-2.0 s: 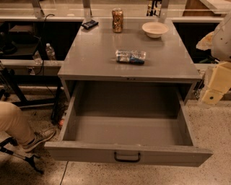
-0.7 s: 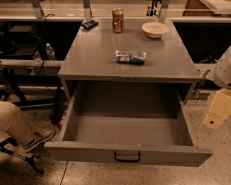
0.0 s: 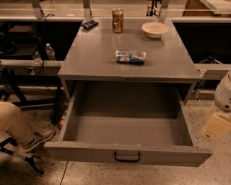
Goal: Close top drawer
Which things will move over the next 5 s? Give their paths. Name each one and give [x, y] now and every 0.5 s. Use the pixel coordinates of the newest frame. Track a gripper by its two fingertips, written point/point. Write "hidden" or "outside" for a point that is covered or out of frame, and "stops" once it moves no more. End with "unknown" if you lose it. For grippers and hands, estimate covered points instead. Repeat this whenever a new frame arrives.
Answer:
grey drawer with black handle: [128, 124] [128, 124] [128, 124] [128, 124] [128, 124] [128, 122] [128, 119] [128, 119] [127, 116] [127, 115] [127, 114]
robot gripper with yellow fingers: [204, 138]/[210, 111] [201, 146]/[206, 126] [198, 154]/[202, 142] [193, 161]/[197, 154] [187, 168]/[189, 161] [181, 170]/[183, 163] [176, 169]/[178, 164] [170, 164]/[170, 159] [161, 155]/[161, 151] [158, 153]/[159, 149] [153, 148]/[153, 144]

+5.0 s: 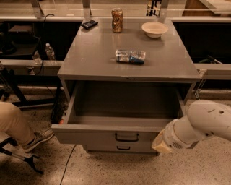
grey drawer with black handle: [127, 114] [127, 109] [127, 104] [127, 102] [127, 102] [127, 102] [127, 102] [127, 102] [127, 102] [127, 100] [127, 99]
robot gripper with yellow fingers: [153, 148]/[153, 144] [144, 138]/[145, 134] [136, 126]/[137, 122] [134, 121]/[136, 117] [134, 121]/[136, 117] [134, 121]/[136, 117] [134, 121]/[136, 117] [134, 121]/[136, 117] [133, 123]/[135, 116] [133, 135]/[137, 109] [134, 132]/[137, 109]

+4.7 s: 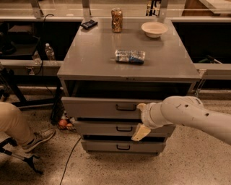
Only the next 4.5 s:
robot gripper with yellow fingers: [133, 139]/[138, 106] [134, 129]/[136, 111] [134, 119]/[135, 115] [139, 115]/[140, 112] [145, 112]/[146, 109] [147, 112]/[148, 108] [148, 111]/[150, 107] [149, 109]/[151, 105] [156, 113]/[157, 109] [161, 117]/[163, 113]

